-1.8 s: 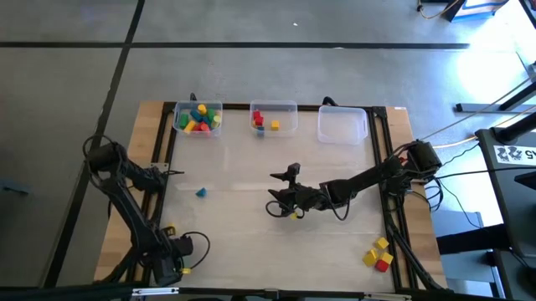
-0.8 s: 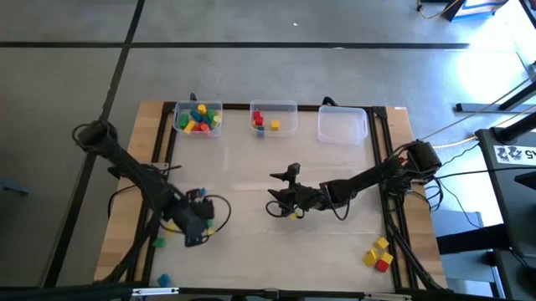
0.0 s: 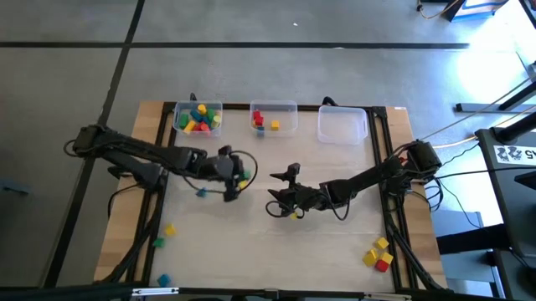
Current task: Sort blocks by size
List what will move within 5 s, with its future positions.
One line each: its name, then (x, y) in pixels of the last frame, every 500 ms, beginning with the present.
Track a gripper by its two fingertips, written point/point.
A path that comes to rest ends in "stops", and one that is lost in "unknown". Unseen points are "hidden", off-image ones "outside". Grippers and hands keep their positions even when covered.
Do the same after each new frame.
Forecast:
green cube: (246, 175) (260, 145) (264, 120) (264, 113) (270, 127) stops
robot's left gripper: (246, 172)/(247, 180) (259, 144)/(262, 150) (262, 120)/(266, 126) (262, 114)/(267, 119) (262, 113)/(268, 120) (260, 115)/(267, 125) (235, 141)/(239, 154) (215, 169)/(217, 183) (229, 185)/(230, 198) stops
robot's right gripper: (268, 189)/(270, 175) (268, 190)/(270, 175) (269, 190)/(270, 175) (269, 189)/(270, 175) (269, 189)/(270, 175) (269, 190)/(271, 176) (269, 191)/(270, 176) (268, 200)/(267, 185) (285, 211)/(281, 196) (320, 227)/(316, 210) (359, 243)/(354, 227)

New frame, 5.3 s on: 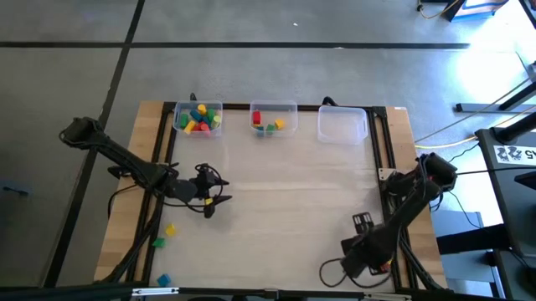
robot's right gripper: (373, 251)/(367, 235) (385, 252)/(379, 236) (385, 249)/(378, 233) (383, 245)/(378, 234) (382, 244)/(379, 236) (342, 222)/(340, 215) (314, 178)/(313, 171) (296, 137)/(297, 130) (282, 114)/(284, 108) (281, 114)/(284, 103) (286, 135)/(287, 122)

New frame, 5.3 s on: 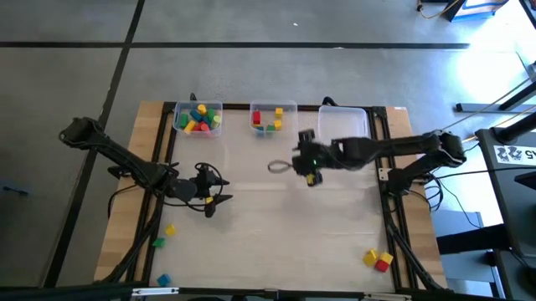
robot's right gripper: (296, 164)/(293, 150) (321, 213)/(317, 199) (346, 240)/(344, 225) (369, 263)/(367, 247) (383, 287)/(385, 271) (383, 280)/(385, 266) (371, 289)/(372, 274) (334, 262)/(333, 248) (317, 234)/(317, 221) (315, 229)/(320, 217) (312, 226)/(317, 214)

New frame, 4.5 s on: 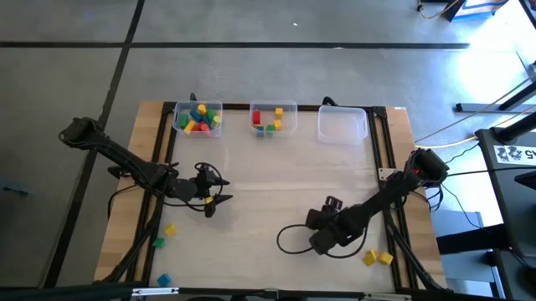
robot's right gripper: (315, 229)/(320, 217) (312, 226)/(317, 214) (313, 224)/(315, 218) (292, 198)/(293, 191) (282, 151)/(283, 144) (281, 116)/(283, 109) (284, 108)/(288, 99) (281, 122)/(285, 108) (288, 167)/(287, 151) (299, 208)/(297, 192) (322, 242)/(321, 225)

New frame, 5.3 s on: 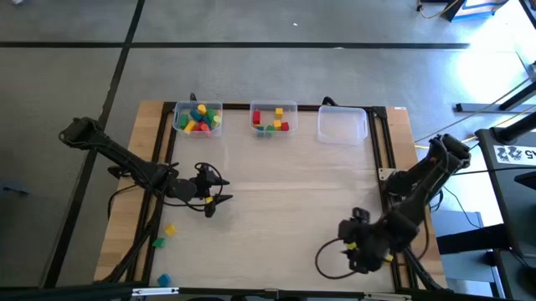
robot's right gripper: (342, 252)/(344, 236) (373, 258)/(375, 242) (382, 263)/(385, 246) (385, 262)/(387, 246) (384, 262)/(386, 247) (384, 260)/(384, 253) (378, 254)/(379, 246) (341, 228)/(341, 219) (307, 189)/(307, 181) (288, 150)/(290, 142) (280, 125)/(282, 118)

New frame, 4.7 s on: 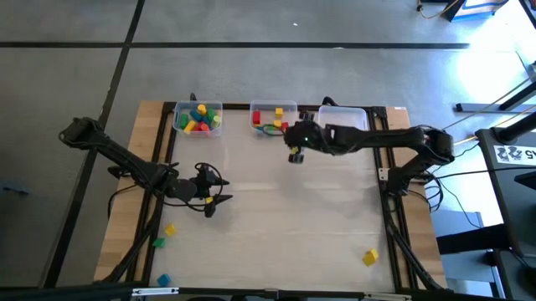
robot's left gripper: (230, 184)/(232, 196) (230, 184)/(232, 196) (230, 183)/(232, 196) (222, 196)/(221, 211) (203, 229)/(201, 245) (176, 255)/(178, 271) (164, 266)/(165, 282) (162, 263)/(162, 279) (185, 239)/(184, 254) (189, 243)/(182, 258) (192, 245)/(183, 258)
robot's right gripper: (285, 137)/(287, 129) (278, 118)/(281, 111) (278, 116)/(283, 105) (271, 137)/(274, 122) (267, 162)/(267, 147) (267, 175)/(266, 159) stops

